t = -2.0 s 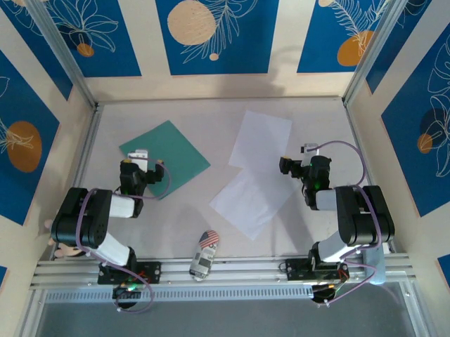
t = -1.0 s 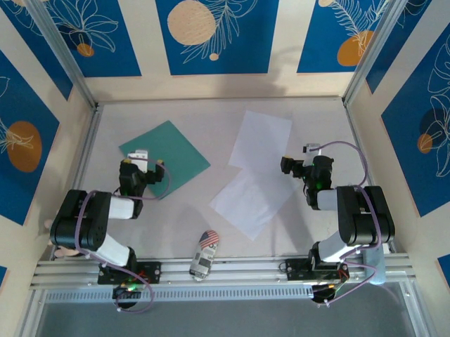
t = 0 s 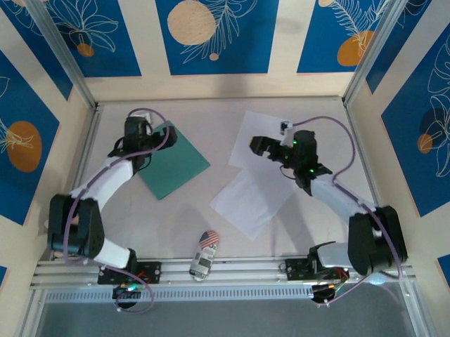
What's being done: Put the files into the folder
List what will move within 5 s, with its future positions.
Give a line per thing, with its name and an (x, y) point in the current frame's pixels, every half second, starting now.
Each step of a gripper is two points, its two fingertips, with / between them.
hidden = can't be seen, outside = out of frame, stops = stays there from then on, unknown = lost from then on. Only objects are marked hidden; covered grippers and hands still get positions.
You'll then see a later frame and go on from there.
green folder: (165, 158) (165, 158) (169, 164) (175, 174) (176, 176) (176, 176) (177, 175) (177, 175) (177, 175) (177, 174) (181, 171)
robot's left gripper: (150, 138)/(172, 132) (186, 153)/(206, 148) (194, 161)/(213, 156) (196, 183)/(216, 181) (154, 173)/(175, 167) (137, 187)/(159, 177) (139, 188)/(160, 178) (141, 188)/(161, 178) (147, 187)/(163, 179) (147, 187)/(162, 179) (153, 185)/(167, 175)
robot's right gripper: (252, 139)/(269, 143) (228, 162)/(244, 167) (227, 162)/(242, 167) (224, 164)/(238, 168) (202, 172)/(213, 175) (191, 179)/(204, 180) (193, 180)/(207, 179) (198, 183)/(212, 181) (194, 182)/(208, 181) (194, 182)/(206, 182) (193, 172)/(203, 175)

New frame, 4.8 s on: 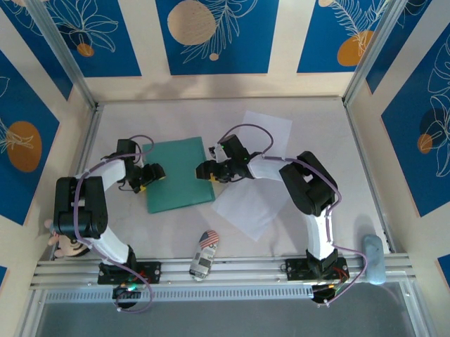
green folder: (177, 173) (186, 168) (198, 164) (210, 162) (222, 161) (221, 160) (217, 161) (206, 162) (198, 163) stops
white paper sheet: (256, 197) (256, 197) (256, 197) (258, 197) (265, 198) stops
robot's left gripper: (149, 186)/(164, 177) (157, 182)/(170, 173) (174, 178)/(186, 170) (185, 174)/(197, 166) (198, 173)/(210, 165) (173, 164)/(188, 154) (145, 163)/(164, 153) (115, 164)/(141, 155) (112, 165)/(140, 158) (122, 164)/(148, 158) (143, 156)/(164, 150)
robot's right gripper: (196, 177)/(207, 179) (192, 169)/(202, 172) (202, 171)/(211, 174) (209, 172)/(219, 174) (218, 168)/(230, 172) (210, 157)/(224, 160) (183, 153)/(197, 154) (157, 161)/(172, 162) (148, 163)/(164, 165) (153, 160)/(171, 161) (195, 142)/(213, 146)

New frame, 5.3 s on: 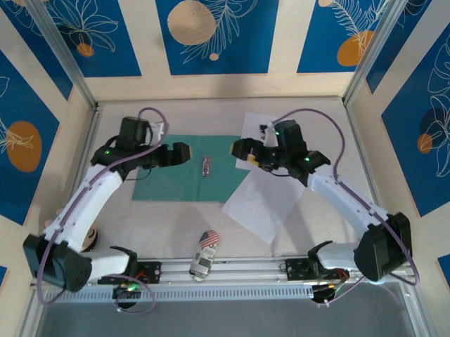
robot's left gripper: (170, 157)/(189, 154) (206, 145)/(223, 143) (226, 141)/(242, 139) (237, 139)/(252, 139) (239, 143)/(254, 144) (239, 144)/(254, 143) (241, 145)/(256, 144) (242, 146)/(258, 143) (242, 145)/(257, 140) (243, 143)/(256, 138) (247, 142)/(255, 138)
robot's right gripper: (231, 151)/(249, 158) (277, 140)/(290, 156) (281, 130)/(294, 144) (274, 134)/(288, 147) (272, 137)/(286, 149) stops

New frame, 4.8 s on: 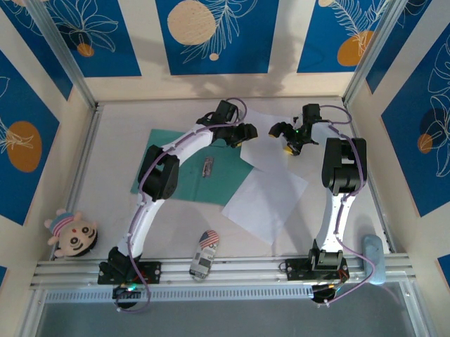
white paper sheet: (266, 140) (265, 139) (250, 134) (225, 133) (197, 155) (192, 166) (199, 168) (198, 170) (198, 168) (200, 166) (201, 163)
robot's left gripper: (246, 142)/(256, 137) (249, 143)/(251, 143) (245, 138)/(245, 138) (220, 130)/(220, 130) (189, 153)/(190, 153) (186, 159)/(186, 159) (194, 155)/(194, 155) (184, 168)/(184, 168) (183, 175)/(183, 175) (185, 167)/(185, 167) (186, 165)/(186, 165)
robot's right gripper: (270, 136)/(283, 148) (269, 136)/(282, 149) (268, 134)/(277, 149) (242, 144)/(248, 158) (223, 150)/(226, 164) (210, 155)/(212, 173) (208, 153)/(208, 171) (212, 148)/(210, 165) (213, 148)/(212, 164) (214, 152)/(214, 164) (215, 154)/(215, 164)

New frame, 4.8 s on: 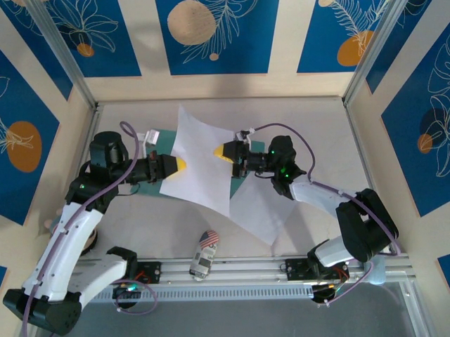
white paper sheet: (200, 164) (202, 162) (202, 164) (201, 164) (201, 163) (201, 162) (202, 163) (211, 166) (248, 169) (275, 176) (287, 178)
robot's left gripper: (185, 164)/(185, 164) (186, 165)/(186, 165) (184, 168)/(184, 168) (181, 170)/(181, 170) (180, 170)/(180, 170) (179, 170)/(179, 170) (179, 170)/(179, 170) (174, 173)/(183, 167) (168, 182)/(183, 174) (188, 188)/(205, 182) (203, 188)/(219, 184)
robot's right gripper: (214, 153)/(215, 164) (216, 153)/(216, 162) (217, 153)/(217, 161) (218, 152)/(218, 160) (219, 152)/(219, 159) (219, 152)/(219, 159) (220, 155)/(220, 157) (226, 159)/(226, 159) (255, 164)/(255, 164) (276, 172)/(276, 172) (286, 172)/(286, 172)

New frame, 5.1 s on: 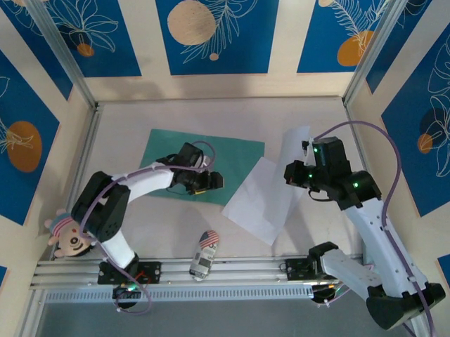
green folder: (200, 167) (205, 170) (208, 171) (209, 172) (211, 172) (215, 173) (220, 173) stops
white paper sheet: (289, 178) (287, 179) (287, 179) (285, 179) (277, 175) (263, 165) (249, 156) (219, 144) (204, 140) (208, 149) (200, 147)
white paper sheet: (266, 200) (271, 195) (274, 193) (276, 192) (276, 193) (278, 194) stops
robot's left gripper: (206, 190)/(222, 187) (222, 195)/(235, 193) (228, 195)/(239, 195) (199, 158)/(216, 157) (199, 164)/(217, 162) (211, 164)/(228, 162) (180, 146)/(199, 141) (154, 181)/(175, 174) (153, 195)/(174, 187) stops
robot's right gripper: (287, 172)/(287, 172) (289, 171)/(289, 171) (290, 171)/(290, 171) (287, 171)/(288, 171) (284, 169)/(284, 170) (278, 169)/(279, 169) (247, 152)/(248, 152) (217, 135)/(217, 135) (203, 138)/(203, 138) (208, 147)/(208, 147) (207, 145)/(207, 145)

